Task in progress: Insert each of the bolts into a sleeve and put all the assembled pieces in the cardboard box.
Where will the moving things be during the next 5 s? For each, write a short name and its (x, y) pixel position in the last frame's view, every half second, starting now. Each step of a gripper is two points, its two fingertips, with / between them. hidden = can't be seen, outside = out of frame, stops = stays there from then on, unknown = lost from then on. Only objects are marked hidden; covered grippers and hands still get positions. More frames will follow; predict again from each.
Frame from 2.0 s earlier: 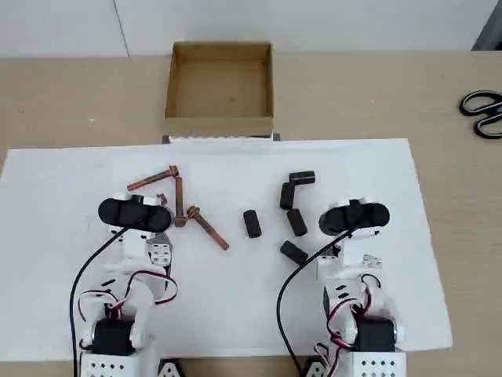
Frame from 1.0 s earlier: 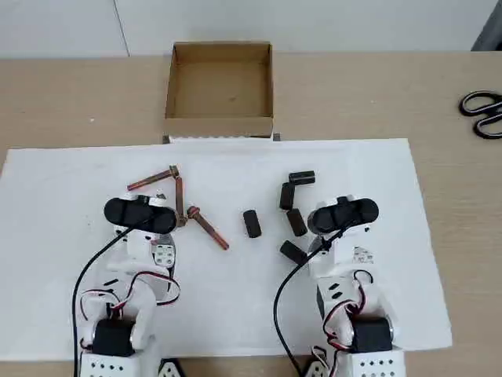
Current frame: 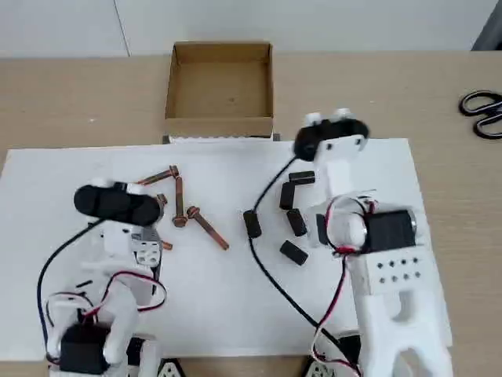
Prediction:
left gripper: (147, 201)/(156, 202) (140, 224)/(147, 229) (136, 235)/(144, 243) (137, 235)/(145, 244) (137, 236)/(145, 244) (137, 236)/(145, 244) (137, 236)/(145, 244) (126, 218)/(134, 229) (123, 197)/(134, 211) (131, 185)/(144, 202) (139, 173)/(151, 193)
right gripper: (315, 207)/(332, 203) (293, 235)/(313, 224) (285, 256)/(307, 241) (285, 261)/(305, 243) (285, 263)/(302, 245) (288, 260)/(300, 246) (286, 239)/(300, 226) (292, 224)/(306, 212) (314, 228)/(329, 220) (319, 238)/(335, 231) (318, 243)/(334, 236)

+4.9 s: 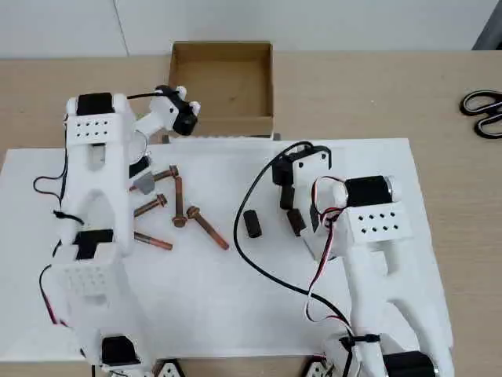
copper bolt: (154, 178) (154, 178) (154, 178) (155, 177) (158, 174) (161, 172) hidden (169, 181) (169, 193) (165, 205) (174, 210)
copper bolt: (143, 210) (143, 210) (143, 210) (143, 207) (143, 202) (144, 196) (144, 196) hidden (144, 196) stops
copper bolt: (180, 203) (180, 203) (180, 203) (180, 201) (181, 197) (183, 192) stops
copper bolt: (208, 228) (208, 228) (208, 228) (207, 226) (206, 222) (206, 219) stops
copper bolt: (144, 238) (144, 238) (144, 238) (144, 235) (143, 230) (143, 223) stops
black sleeve: hidden hidden hidden hidden hidden hidden hidden (333, 230) (323, 230) hidden hidden
left gripper: (137, 174)/(149, 194) (147, 169)/(159, 188) (151, 174)/(162, 192) (155, 172)/(163, 186) (160, 169)/(166, 179) (166, 161)/(170, 170) (171, 161)/(177, 170) (171, 174)/(180, 180) (169, 192)/(183, 194) (164, 206)/(180, 203) (173, 210)/(190, 207)
right gripper: (318, 243)/(334, 236) (318, 243)/(334, 236) (318, 243)/(334, 236) (318, 243)/(334, 236) (318, 243)/(334, 236) (320, 242)/(336, 235) (323, 240)/(340, 233) (324, 237)/(341, 229) (313, 234)/(332, 227) (264, 242)/(280, 233) (243, 250)/(258, 240)

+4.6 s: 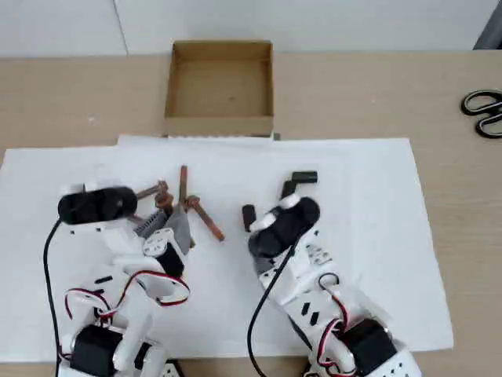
copper bolt: (165, 207) (176, 210) (188, 213) (199, 219) (210, 231) (220, 240) (235, 243) (237, 245) (238, 245) (246, 240) hidden
black sleeve: hidden hidden (232, 254) (233, 254) hidden hidden (239, 247) (238, 249) (239, 249) (246, 243) hidden
left gripper: (162, 208)/(180, 205) (176, 211)/(193, 207) (189, 214)/(207, 209) (200, 220)/(217, 215) (211, 232)/(227, 226) (215, 239)/(236, 235) (218, 237)/(242, 247) (213, 227)/(237, 233) (195, 215)/(206, 215) (167, 206)/(175, 208) (161, 206)/(167, 207)
right gripper: (252, 244)/(267, 235) (241, 252)/(256, 241) (230, 259)/(245, 248) (228, 261)/(242, 249) (231, 258)/(245, 247) (228, 260)/(242, 248) (233, 255)/(248, 243) (233, 256)/(247, 244) (234, 255)/(248, 243) (247, 233)/(261, 222) (262, 193)/(278, 183)

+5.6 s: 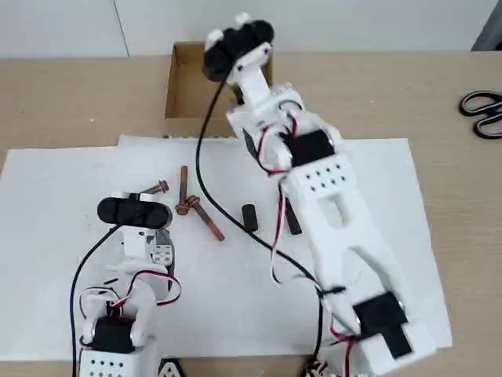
copper bolt: hidden (240, 88) (245, 93) hidden (252, 98) stops
black sleeve: (239, 94) (240, 86) (242, 89) hidden (250, 94) stops
left gripper: (160, 205)/(166, 206) (148, 203)/(155, 204) stops
right gripper: (234, 99)/(249, 90) (235, 92)/(247, 80) (239, 94)/(253, 82) (241, 99)/(260, 84) (246, 124)/(266, 115) (238, 170)/(262, 164) (234, 201)/(259, 196) (233, 222)/(259, 215) (234, 221)/(260, 214) (238, 217)/(260, 211) (240, 218)/(259, 213)

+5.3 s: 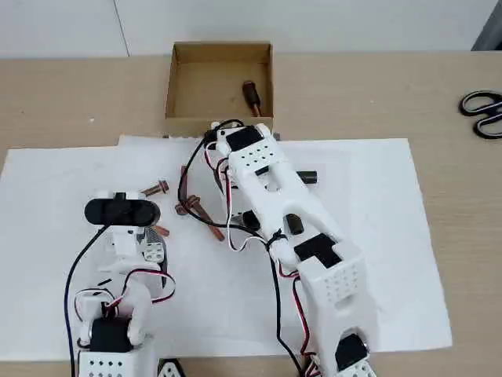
black sleeve: (250, 218) (264, 174) (328, 207) hidden hidden hidden hidden hidden hidden hidden hidden
left gripper: (148, 203)/(155, 204) (148, 201)/(156, 202) (132, 180)/(142, 181) (132, 178)/(142, 185) (132, 175)/(142, 189) (132, 176)/(142, 194) (132, 180)/(142, 199) (140, 181)/(150, 201) (148, 184)/(156, 198) (149, 173)/(154, 183) (150, 149)/(158, 157)
right gripper: (241, 218)/(258, 214) (254, 176)/(273, 173) (319, 202)/(337, 205) (340, 218)/(357, 223) (360, 234)/(377, 242) (368, 242)/(385, 250) (367, 244)/(384, 253) (367, 245)/(384, 254) (367, 245)/(384, 254) (369, 234)/(386, 242) (358, 228)/(377, 231)

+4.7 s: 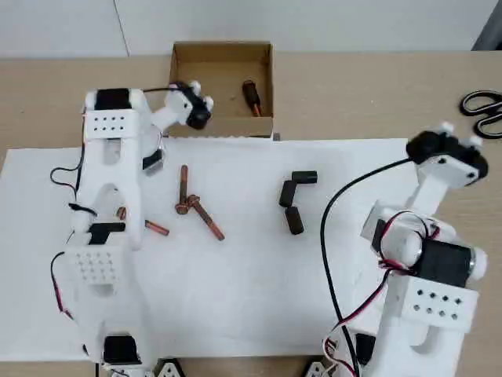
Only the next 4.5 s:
copper bolt: hidden hidden (160, 129) (163, 167) (171, 200) (193, 209) (203, 216) (212, 224) (221, 234) (228, 244)
black sleeve: hidden hidden (344, 228) hidden hidden (234, 254) (233, 254) hidden hidden hidden
left gripper: (147, 164)/(153, 174) (152, 139)/(162, 146) (156, 126)/(170, 130) (157, 165)/(176, 161) (162, 197)/(186, 188) (184, 205)/(209, 199) (195, 211)/(220, 206) (204, 218)/(227, 214) (212, 227)/(235, 225) (219, 239)/(240, 239)
right gripper: (371, 227)/(388, 235) (350, 228)/(370, 229) (326, 233)/(348, 227) (292, 250)/(311, 240) (258, 263)/(274, 249) (229, 262)/(243, 248) (228, 262)/(242, 248) (232, 259)/(246, 246) (233, 257)/(248, 245) (229, 259)/(243, 246)

